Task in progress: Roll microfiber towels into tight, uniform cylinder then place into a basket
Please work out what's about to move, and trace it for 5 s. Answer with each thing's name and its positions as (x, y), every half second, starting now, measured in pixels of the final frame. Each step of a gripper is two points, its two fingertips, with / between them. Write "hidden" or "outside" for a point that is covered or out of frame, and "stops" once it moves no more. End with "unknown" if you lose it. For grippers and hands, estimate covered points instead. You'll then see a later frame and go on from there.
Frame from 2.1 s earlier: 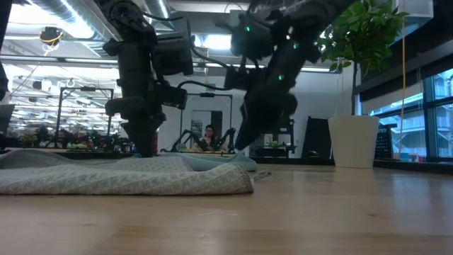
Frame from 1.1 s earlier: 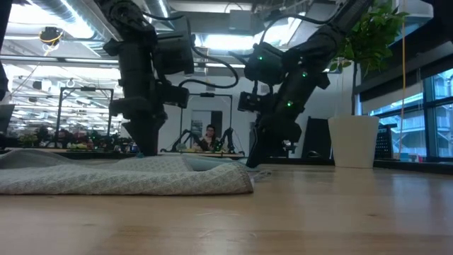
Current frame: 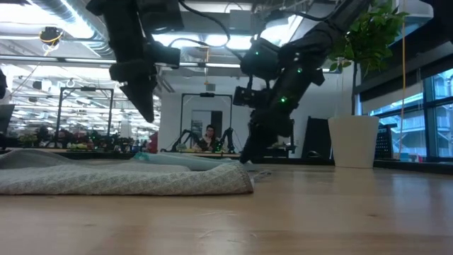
light blue towel with teal stripes: (194, 162) (194, 162) (194, 162) (195, 162) (199, 159) (205, 155) stops
robot's left gripper: (151, 120)/(150, 121) (147, 120)/(146, 120) (147, 120)/(146, 120) (147, 120)/(146, 120) (146, 120)/(145, 121) (143, 121)/(142, 121) (150, 126)/(149, 127) (156, 124)/(153, 126) (173, 141)/(173, 144) (175, 147)/(176, 149) (172, 152)/(172, 155)
robot's right gripper: (241, 160)/(241, 159) (243, 161)/(240, 158) (242, 171)/(240, 167) (243, 169)/(243, 169) (242, 164)/(243, 164) (232, 138)/(233, 139) stops

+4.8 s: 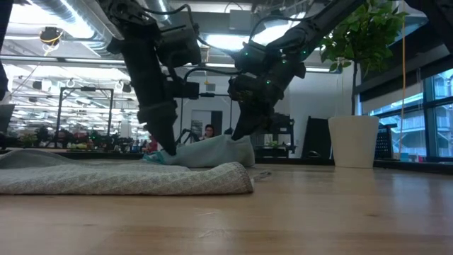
light blue towel with teal stripes: (207, 154) (205, 153) (203, 152) (201, 151) (198, 150) (194, 150) (193, 152) (193, 152) (194, 153) (193, 154) (189, 155)
robot's left gripper: (173, 151)/(174, 153) (166, 158)/(166, 161) (164, 149)/(164, 149) (165, 136)/(165, 136) (158, 135)/(158, 135) (153, 138)/(153, 138) (154, 142)/(154, 142) (161, 142)/(161, 142) stops
robot's right gripper: (234, 138)/(234, 139) (234, 138)/(234, 139) (239, 141)/(239, 141) (249, 146)/(249, 146) (248, 142)/(248, 143) (241, 141)/(241, 142) (239, 139)/(239, 140) (248, 147)/(248, 147) (240, 147)/(240, 147) (245, 156)/(245, 156) (247, 170)/(248, 170)

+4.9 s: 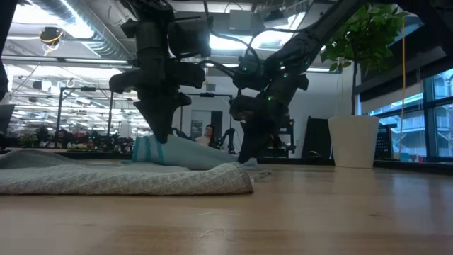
light blue towel with teal stripes: (188, 155) (189, 156) (191, 158) (194, 160) (196, 161) (200, 158) (201, 158) (202, 156) (198, 157) (190, 160) (190, 160)
robot's left gripper: (161, 142)/(161, 142) (163, 142)/(163, 142) (166, 154)/(166, 154) (168, 157)/(168, 157) (166, 164)/(166, 164) (166, 165)/(166, 165) (167, 166)/(167, 166) (166, 169)/(166, 169) stops
robot's right gripper: (247, 169)/(247, 169) (248, 171)/(249, 171) (249, 171)/(250, 172) (249, 171)/(250, 172) (248, 164)/(248, 164) (238, 146)/(239, 146) (238, 148)/(239, 148) (247, 146)/(247, 146) (233, 146)/(234, 146) (234, 160)/(234, 160) (233, 161)/(235, 161)

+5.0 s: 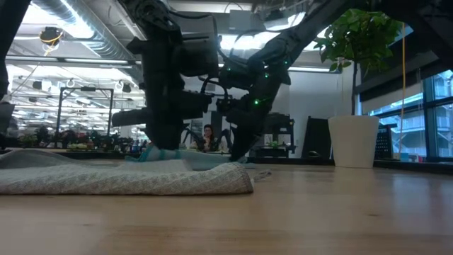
light blue towel with teal stripes: (190, 160) (194, 160) (195, 160) (197, 159) stops
robot's left gripper: (165, 169)/(165, 169) (169, 162)/(166, 164) (167, 132)/(164, 133) (151, 110)/(149, 110) (130, 109)/(128, 109) (130, 106)/(128, 106) (131, 88)/(130, 88) stops
robot's right gripper: (233, 161)/(235, 161) (239, 165)/(242, 164) (242, 166)/(246, 166) (240, 163)/(244, 163) (234, 141)/(238, 142) (235, 115)/(239, 115) (223, 100)/(224, 100) (223, 99)/(223, 99) (222, 98)/(222, 99) (219, 91)/(217, 95) (211, 97)/(209, 101)

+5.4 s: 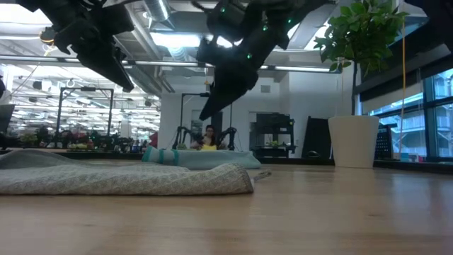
robot's right gripper: (202, 117)/(201, 119) (201, 158)/(199, 153) (200, 169)/(199, 164) (200, 148)/(200, 143) (205, 161)/(205, 156) (204, 169)/(204, 164) (204, 171)/(205, 165) (204, 170)/(207, 168) (202, 168)/(205, 167) stops

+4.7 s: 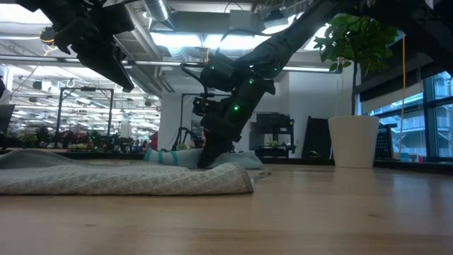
light blue towel with teal stripes: (202, 159) (202, 158) (202, 157) (200, 149) (203, 141) (209, 147) (213, 158) stops
robot's right gripper: (200, 168)/(205, 167) (198, 166)/(204, 165) (199, 164)/(202, 163) (196, 153)/(199, 153) (197, 125)/(199, 125) (205, 157)/(208, 156) (210, 166)/(213, 165) (213, 165)/(215, 162) (205, 148)/(208, 149) (205, 152)/(208, 153) (205, 152)/(208, 153)

